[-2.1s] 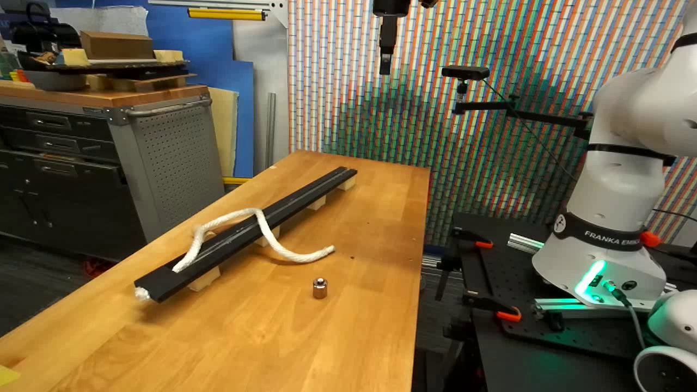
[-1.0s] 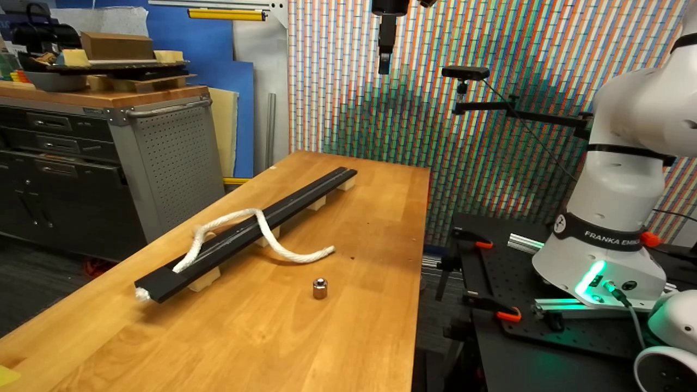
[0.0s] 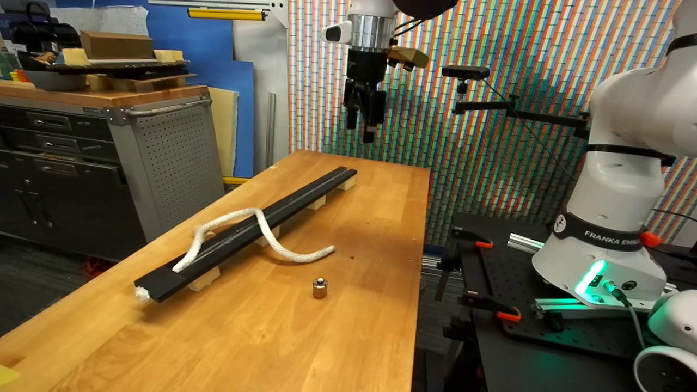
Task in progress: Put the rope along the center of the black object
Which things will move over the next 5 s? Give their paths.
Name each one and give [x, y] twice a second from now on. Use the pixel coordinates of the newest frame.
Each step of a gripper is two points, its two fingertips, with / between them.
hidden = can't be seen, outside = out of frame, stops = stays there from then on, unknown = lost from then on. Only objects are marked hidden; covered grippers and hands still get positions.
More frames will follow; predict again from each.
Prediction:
gripper: [352, 128]/[367, 141] [334, 157]/[357, 170] [320, 180]/[340, 200] [328, 205]/[346, 227] [322, 217]/[338, 239] [324, 230]/[341, 253] [321, 240]/[337, 262] [323, 251]/[332, 264] [325, 256]/[326, 259] [324, 239]/[326, 242] [328, 202]/[331, 204]

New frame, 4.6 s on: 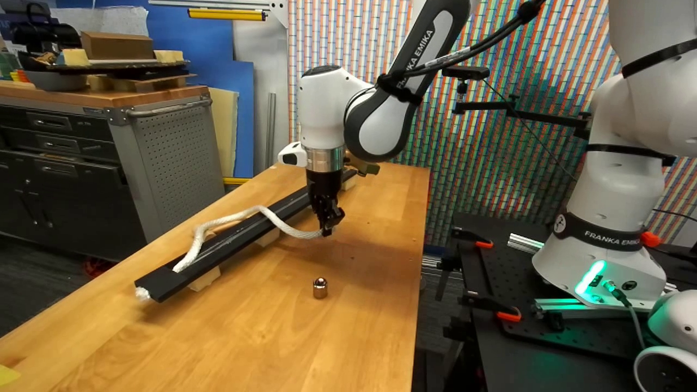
white rope: [248, 225] [248, 219] [250, 215] [251, 213] [252, 210] [253, 209] [255, 210] [256, 214] [257, 217] stops
gripper: [324, 232]/[327, 235] [328, 195]/[332, 197] [335, 164]/[338, 165] [343, 148]/[345, 150] [333, 136]/[336, 137] [343, 131]/[345, 132] [349, 142]/[352, 144] [350, 159]/[352, 161] [347, 166]/[349, 168] stops

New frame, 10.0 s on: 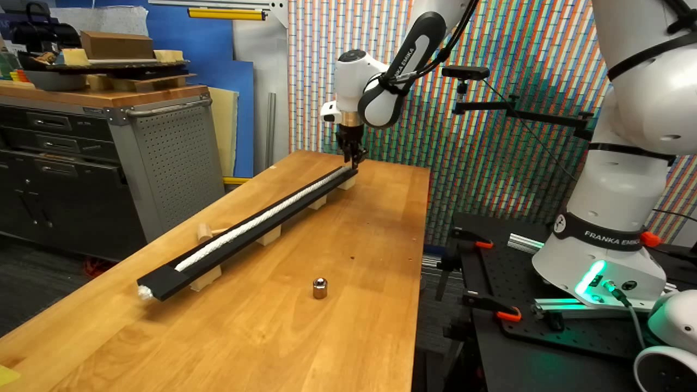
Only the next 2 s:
gripper: [347, 162]/[354, 168] [345, 155]/[361, 168] [341, 146]/[357, 160] [337, 134]/[350, 150] [351, 131]/[359, 146]

